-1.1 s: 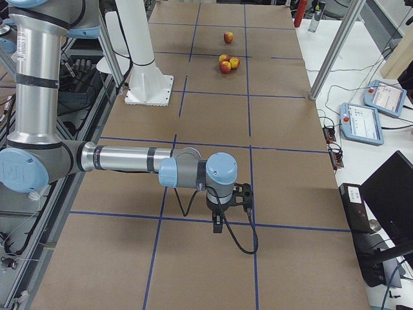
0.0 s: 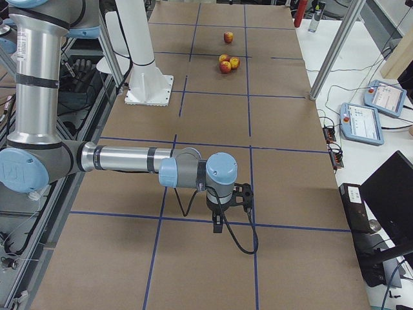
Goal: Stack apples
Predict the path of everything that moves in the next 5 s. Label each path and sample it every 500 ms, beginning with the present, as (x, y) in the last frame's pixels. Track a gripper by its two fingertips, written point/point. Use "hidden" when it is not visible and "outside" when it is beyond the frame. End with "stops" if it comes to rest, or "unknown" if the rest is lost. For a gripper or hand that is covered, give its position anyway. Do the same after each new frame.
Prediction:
red-yellow apple: (228, 37) (228, 37) (228, 37) (228, 37) (228, 37) (229, 37) (229, 36) (229, 34) (229, 42) (228, 50) (228, 52)
right gripper: outside outside (230, 33)/(230, 27) (230, 35)/(229, 30) (229, 38)/(229, 33) (228, 40)/(228, 34) (228, 39)/(228, 33) (228, 38)/(228, 32) (230, 46)/(228, 41) (231, 54)/(227, 50) (231, 56)/(227, 51)

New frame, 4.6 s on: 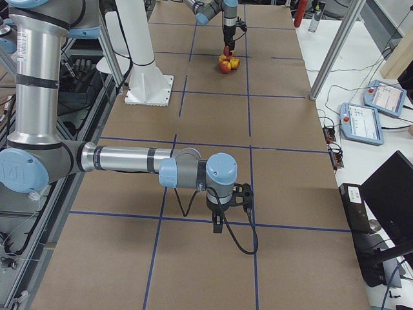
right gripper: (231, 55)/(227, 50) (231, 56)/(227, 52) (230, 57)/(226, 53) (231, 57)/(226, 53) (232, 56)/(227, 51) (238, 47)/(233, 42) (243, 41)/(237, 36) outside outside outside outside

